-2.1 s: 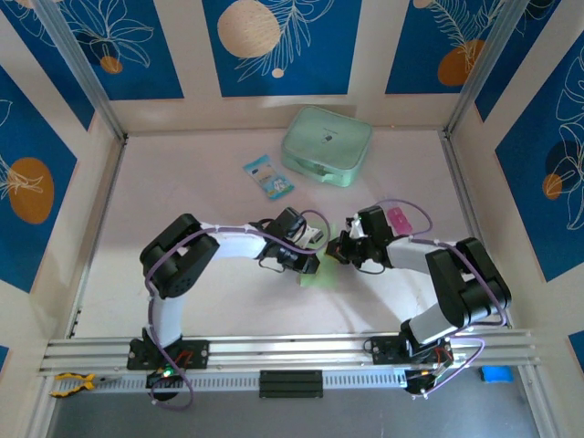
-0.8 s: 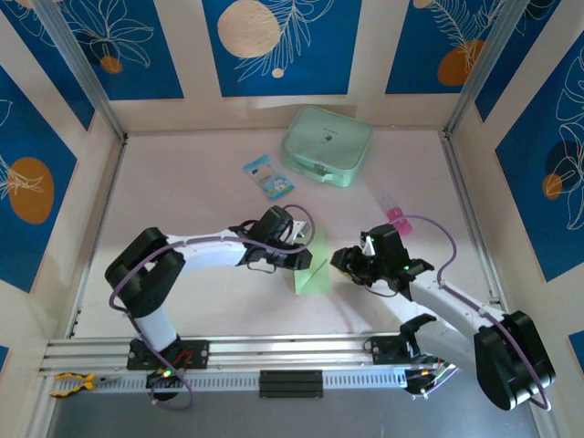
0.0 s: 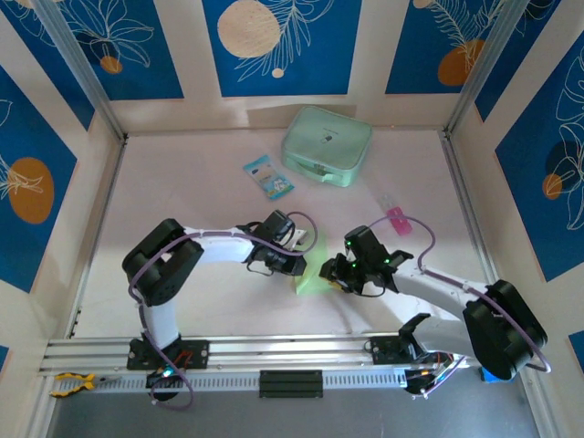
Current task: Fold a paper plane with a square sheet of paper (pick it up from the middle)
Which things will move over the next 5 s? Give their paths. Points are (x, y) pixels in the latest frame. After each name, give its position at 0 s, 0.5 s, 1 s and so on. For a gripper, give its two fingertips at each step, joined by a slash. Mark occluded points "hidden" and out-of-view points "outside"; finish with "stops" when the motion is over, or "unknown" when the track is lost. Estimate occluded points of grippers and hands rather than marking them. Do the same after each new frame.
light green paper sheet: (312, 261) (312, 261) (312, 260) (311, 260) (311, 260) (312, 260) (312, 260) (312, 260) (312, 260) (320, 258) (335, 254)
robot's left gripper: (302, 271)/(303, 271) (302, 271)/(304, 271) (302, 271)/(304, 271) (303, 271)/(304, 271) (303, 271)/(304, 271) (303, 271)/(303, 271) (303, 271)/(304, 271) (303, 270)/(304, 270) (303, 269)/(306, 270) (296, 257)/(302, 259) (278, 243)/(287, 245)
robot's right gripper: (323, 276)/(331, 281) (321, 280)/(331, 286) (311, 271)/(323, 279) (314, 259)/(324, 266) (319, 259)/(326, 264) (321, 262)/(326, 266) (320, 260)/(325, 264) (321, 258)/(325, 262) (322, 259)/(324, 260) (327, 255)/(328, 256) (347, 253)/(348, 254)

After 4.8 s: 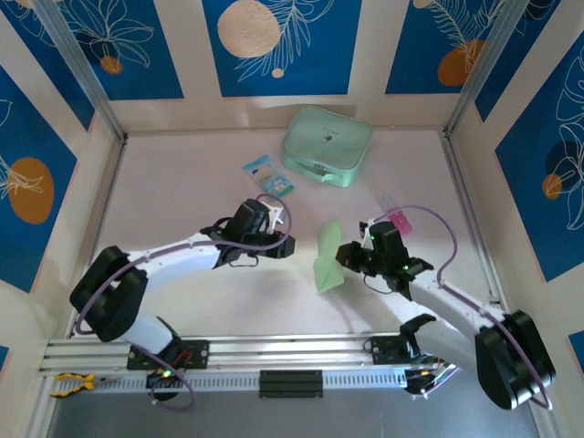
light green paper sheet: (329, 255) (343, 253) (344, 248) (344, 242) (327, 249) (314, 257) stops
robot's left gripper: (285, 244)/(293, 246) (270, 239)/(279, 240) (248, 226)/(267, 225) (218, 229)/(248, 223) (180, 235)/(215, 224) (191, 231)/(225, 222) (235, 231)/(260, 227) (267, 242)/(282, 238) (285, 252)/(297, 248) (293, 256)/(304, 253) (295, 260)/(304, 257)
robot's right gripper: (338, 253)/(339, 254) (350, 251)/(351, 252) (348, 244)/(349, 244) (354, 233)/(354, 233) (318, 247)/(319, 247) (287, 252)/(303, 249) (325, 259)/(329, 261) stops

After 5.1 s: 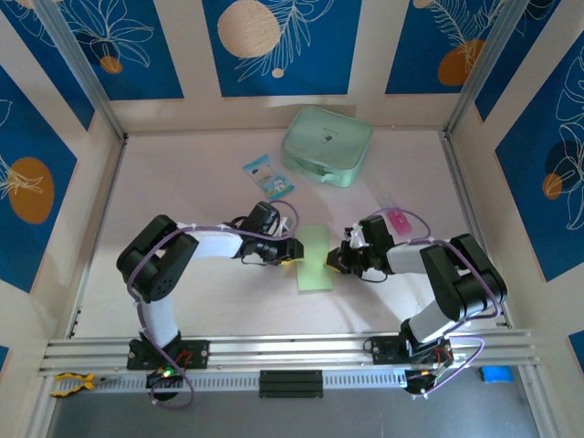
robot's left gripper: (296, 260)/(304, 257) (298, 260)/(303, 259) (300, 260)/(301, 260) (299, 256)/(300, 256) (299, 255)/(299, 255) (298, 253)/(299, 253) (298, 253)/(299, 253) (298, 253)/(298, 253) (298, 252)/(299, 252) (298, 252)/(298, 252) (280, 247)/(287, 245)
robot's right gripper: (326, 263)/(326, 264) (326, 263)/(326, 264) (326, 264)/(326, 264) (324, 257)/(335, 261) (305, 280)/(318, 269) (296, 290)/(306, 275) (302, 289)/(311, 276) (302, 283)/(307, 276) stops

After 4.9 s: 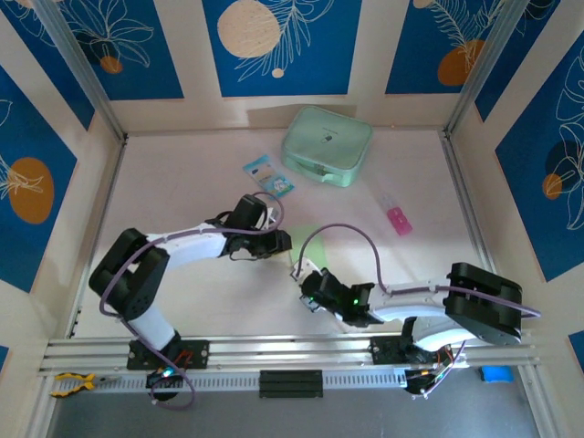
light green paper sheet: (308, 255) (305, 259) stops
robot's left gripper: (284, 250)/(291, 247) (277, 245)/(281, 244) (289, 240)/(293, 239) (300, 238)/(303, 237) (301, 252)/(304, 251) (301, 254)/(303, 254) (301, 254)/(303, 253) (302, 251)/(305, 251) (300, 256)/(302, 256) stops

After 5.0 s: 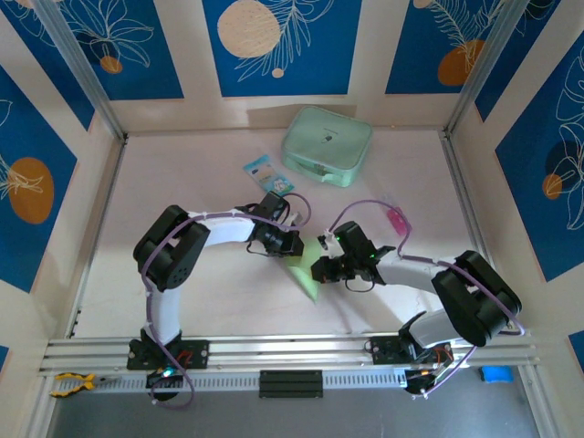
robot's left gripper: (300, 256)/(302, 256) (300, 256)/(302, 256) (300, 256)/(302, 256) (300, 256)/(302, 256) (300, 256)/(302, 256) (300, 256)/(302, 256) (300, 255)/(303, 255) (298, 243)/(301, 243) (303, 264)/(303, 263) (303, 269)/(304, 269) (300, 276)/(300, 276)

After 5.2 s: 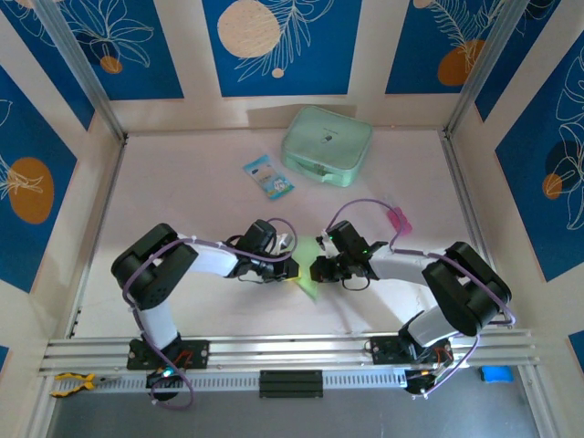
robot's right gripper: (313, 275)/(315, 275) (304, 273)/(307, 273) (302, 287)/(303, 287) (308, 297)/(309, 297) (302, 289)/(303, 290) (304, 297)/(306, 297) (315, 305)/(317, 305) (312, 286)/(313, 286) (307, 283)/(308, 283) (309, 287)/(309, 288) (311, 288)/(311, 288)

